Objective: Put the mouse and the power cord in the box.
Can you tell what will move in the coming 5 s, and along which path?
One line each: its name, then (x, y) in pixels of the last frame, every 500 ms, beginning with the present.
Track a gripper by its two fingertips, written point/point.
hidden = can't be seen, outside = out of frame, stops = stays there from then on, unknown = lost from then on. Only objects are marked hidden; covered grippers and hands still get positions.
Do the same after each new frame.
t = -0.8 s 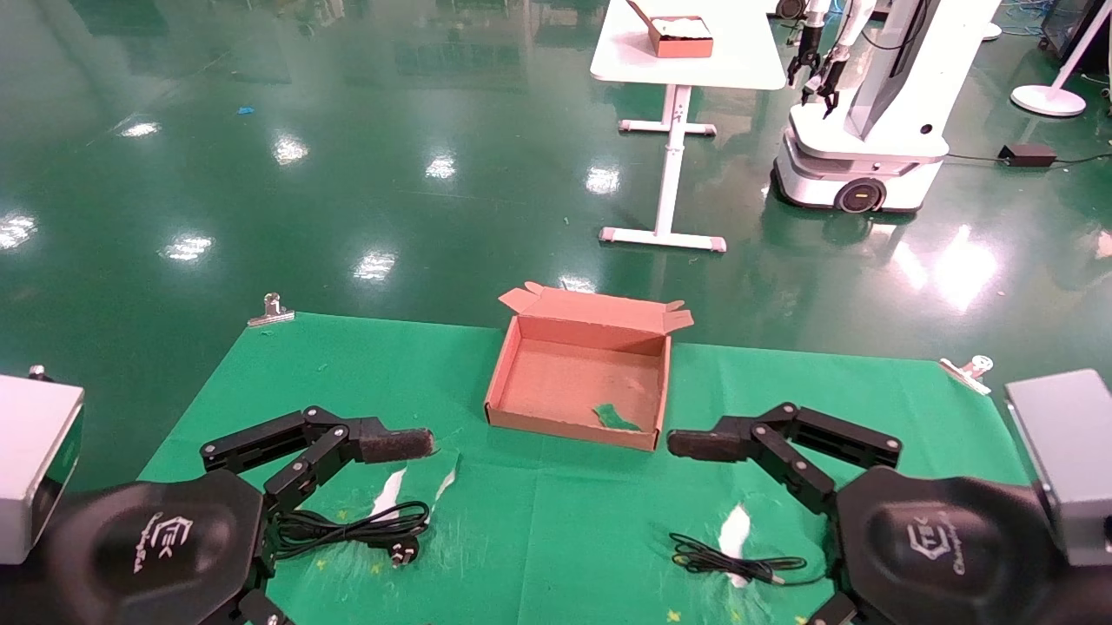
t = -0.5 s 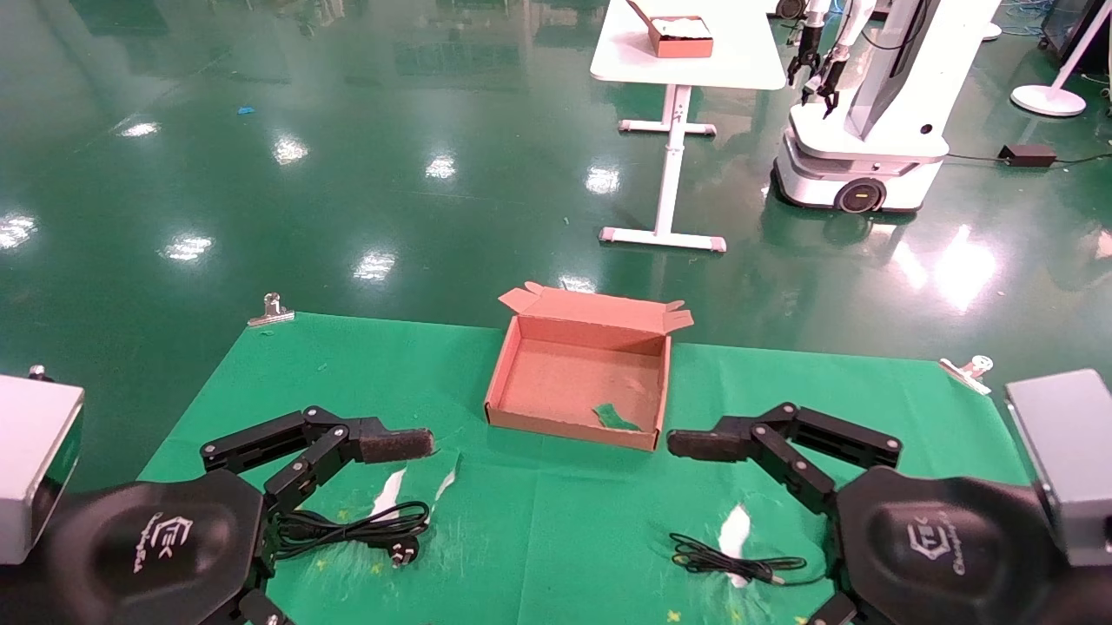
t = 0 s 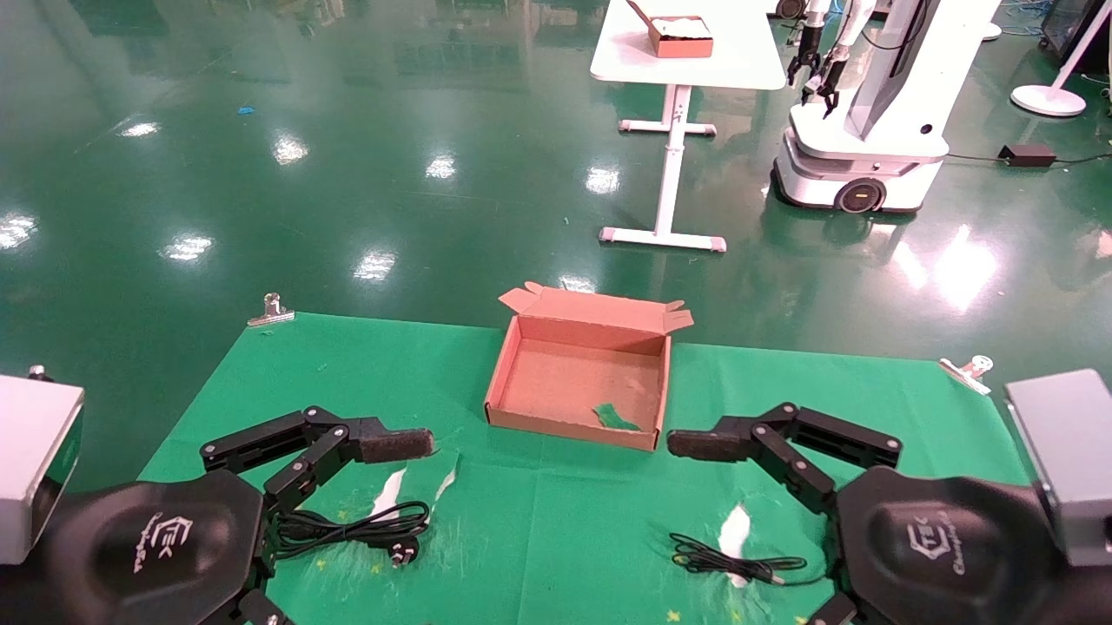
black bundled power cord: (353, 531) (353, 531) (353, 531) (353, 531) (353, 531) (353, 531) (353, 531) (357, 531) (344, 459) (424, 227) (463, 190)
black wired mouse: (810, 529) (810, 529) (810, 529) (810, 529) (810, 529) (810, 529) (810, 528) (810, 525) (826, 488) (661, 346) (614, 334)
robot's left gripper: (421, 623)/(419, 469) outside/(427, 530) (370, 575)/(383, 498) (347, 561)/(361, 492) (340, 562)/(356, 493) (340, 558)/(355, 494) (347, 550)/(357, 504) (353, 536)/(357, 518) (350, 472)/(350, 463) (417, 250)/(413, 242) (462, 168)/(457, 160)
robot's right gripper: (680, 596)/(689, 448) (726, 622)/(730, 502) (775, 588)/(768, 507) (752, 577)/(740, 505) (766, 581)/(751, 510) (766, 581)/(751, 515) (758, 569)/(749, 526) (752, 554)/(749, 539) (771, 468)/(770, 461) (696, 296)/(698, 289) (618, 317)/(620, 311)

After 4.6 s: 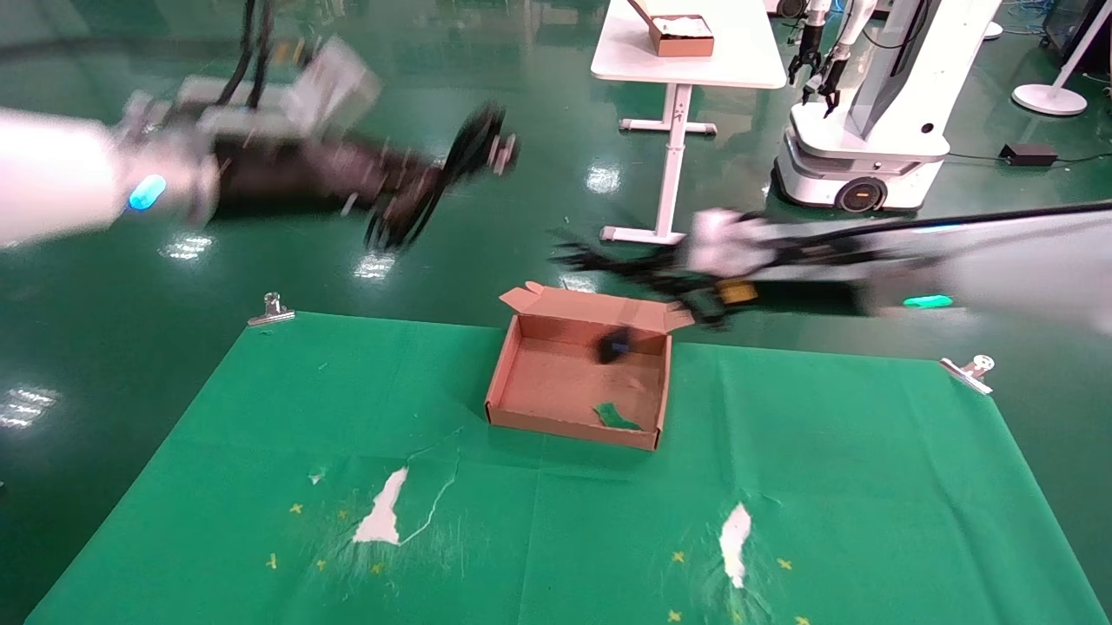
black bundled power cord: (445, 174) (467, 194) (490, 215) (513, 236) (608, 306) (599, 260) (579, 361) stops
black wired mouse: (619, 312) (613, 339) (607, 366) (601, 392) stops
robot's left gripper: (437, 208)/(432, 200) (459, 186)/(454, 177) (451, 245)/(448, 236) (518, 254)/(516, 245) (589, 285)/(588, 276) (590, 263)/(590, 254) (594, 285)/(591, 265) (598, 362)/(582, 316) (579, 415)/(550, 346) (521, 476)/(494, 381) (429, 604)/(425, 456)
robot's right gripper: (661, 285)/(663, 277) (616, 332)/(618, 326) (601, 362)/(603, 355) (679, 279)/(686, 260) (816, 209)/(837, 146) (863, 272)/(882, 172) (850, 278)/(871, 173) (795, 328)/(816, 224) (744, 397)/(763, 288) (705, 480)/(721, 359) (680, 582)/(690, 436)

